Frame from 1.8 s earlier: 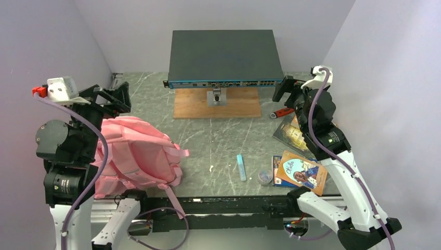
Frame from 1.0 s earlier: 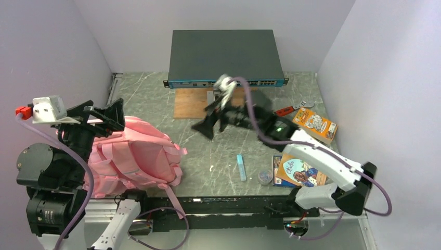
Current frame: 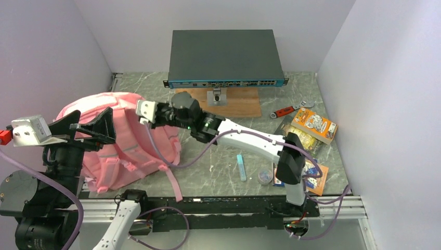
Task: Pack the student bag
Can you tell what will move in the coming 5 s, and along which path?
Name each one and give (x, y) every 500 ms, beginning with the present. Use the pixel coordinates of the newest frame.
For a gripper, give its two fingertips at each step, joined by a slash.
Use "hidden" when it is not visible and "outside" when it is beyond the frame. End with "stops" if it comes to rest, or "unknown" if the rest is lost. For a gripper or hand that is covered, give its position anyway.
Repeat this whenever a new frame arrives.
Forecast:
pink backpack: (121, 141) (140, 139) (160, 137) (149, 135) (156, 134) (160, 133) (160, 133) (160, 133) (160, 133) (163, 135) (166, 136)
robot's left gripper: (79, 109)/(110, 106) (89, 110)/(117, 108) (137, 123)/(154, 123) (135, 143)/(145, 140) (156, 158)/(167, 151) (148, 144)/(165, 141) (152, 143)/(169, 138) (156, 146)/(172, 142) (153, 144)/(171, 140) (147, 154)/(162, 142) (149, 154)/(163, 143)
robot's right gripper: (140, 109)/(140, 109) (168, 119)/(168, 119) (195, 143)/(195, 140) (185, 133)/(186, 132) (200, 141)/(202, 125) (206, 153)/(218, 138) (194, 161)/(204, 160) (196, 163)/(199, 162) (202, 145)/(213, 140) (198, 141)/(205, 140) (197, 143)/(197, 143)

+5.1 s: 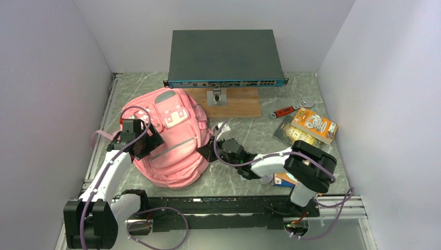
robot's left gripper: (149, 152)/(164, 142) (150, 149)/(167, 140) (150, 149)/(167, 141) (150, 149)/(165, 142) (151, 150)/(166, 142) (151, 150)/(166, 142) (152, 150)/(167, 142) (152, 151)/(167, 142) (152, 151)/(167, 142) (161, 148)/(173, 141) (182, 143)/(188, 138)
robot's right gripper: (197, 150)/(198, 150) (203, 146)/(213, 144) (198, 137)/(202, 138) (198, 133)/(201, 134) (193, 133)/(197, 136) (194, 133)/(195, 134) (196, 133)/(197, 134) (197, 131)/(199, 133) (197, 132)/(199, 133) (200, 132)/(200, 132) (204, 134)/(204, 134)

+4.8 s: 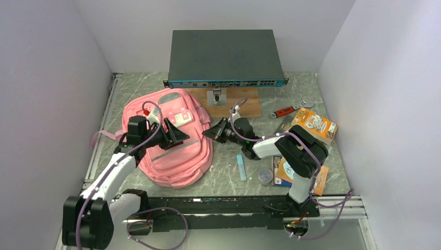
robot's left gripper: (182, 141)/(188, 137) (178, 140)/(185, 135) (174, 144)/(185, 138) (171, 140)/(185, 136) (172, 143)/(186, 140) (173, 143)/(187, 140) (174, 143)/(187, 140) (171, 143)/(185, 140) (160, 138)/(177, 134) (159, 158)/(173, 149) (163, 157)/(175, 148)
robot's right gripper: (203, 133)/(203, 133) (206, 143)/(206, 143) (212, 153)/(214, 153) (211, 153)/(220, 139) (206, 152)/(207, 135) (204, 146)/(200, 133) (204, 145)/(201, 136) (204, 141)/(204, 140) (210, 146)/(210, 146) (209, 150)/(209, 150) (203, 163)/(204, 162)

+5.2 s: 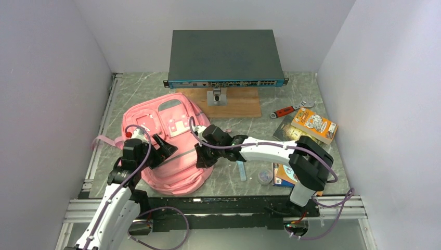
pink backpack: (168, 142) (172, 138) (176, 136) (174, 139) (174, 139) (174, 139) (174, 139) (173, 139) (172, 139) (172, 138) (178, 136)
robot's left gripper: (164, 157)/(176, 148) (166, 149)/(179, 142) (170, 159)/(182, 152) (175, 157)/(186, 150) (173, 153)/(186, 147) (181, 165)/(196, 164) (187, 175)/(202, 176) (188, 170)/(199, 171) (190, 169)/(190, 169) (186, 168)/(186, 168) (187, 164)/(187, 164)
robot's right gripper: (197, 167)/(197, 166) (208, 151)/(208, 151) (214, 147)/(214, 147) (200, 164)/(200, 163) (190, 169)/(197, 166) (209, 151)/(216, 152) (206, 149)/(212, 151) (206, 148)/(208, 149) (204, 147)/(207, 149) (205, 145)/(206, 146) (213, 141)/(213, 141)

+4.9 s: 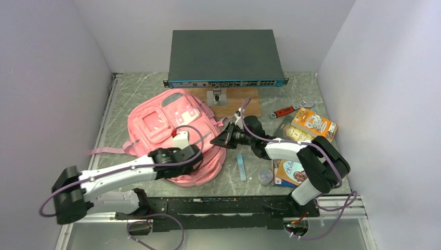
light blue highlighter: (241, 167) (241, 167) (241, 167) (241, 167) (241, 167) (241, 167) (241, 167) (241, 167) (241, 167) (240, 166) (229, 153)
robot's left gripper: (188, 166)/(188, 166) (177, 165)/(177, 165) (171, 159)/(171, 159) (158, 157)/(177, 153) (191, 133)/(208, 145) (187, 131)/(202, 144) (194, 134)/(194, 134) (187, 130)/(187, 130) stops
robot's right gripper: (212, 142)/(212, 142) (219, 137)/(219, 137) (218, 134)/(219, 134) (216, 134)/(216, 134) (213, 130)/(214, 131) (213, 126)/(214, 128) (215, 125)/(220, 129) (229, 154)/(243, 154) (238, 172)/(251, 171) (241, 169)/(245, 169) (231, 158)/(233, 158)

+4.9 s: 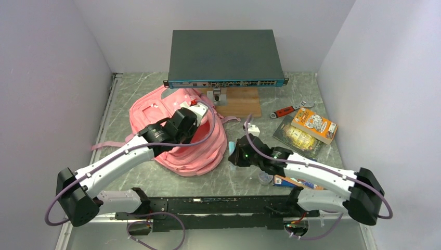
light blue highlighter: (232, 155) (208, 144) hidden hidden hidden hidden hidden hidden hidden hidden hidden
robot's right gripper: (231, 158)/(233, 158) (204, 144)/(206, 144) (194, 131)/(196, 133) (187, 127)/(194, 132) (209, 141)/(223, 142) (258, 164)/(276, 169) (258, 171)/(278, 176) (259, 174)/(273, 178) (255, 170)/(268, 172) (222, 148)/(234, 147) (196, 130)/(207, 126)

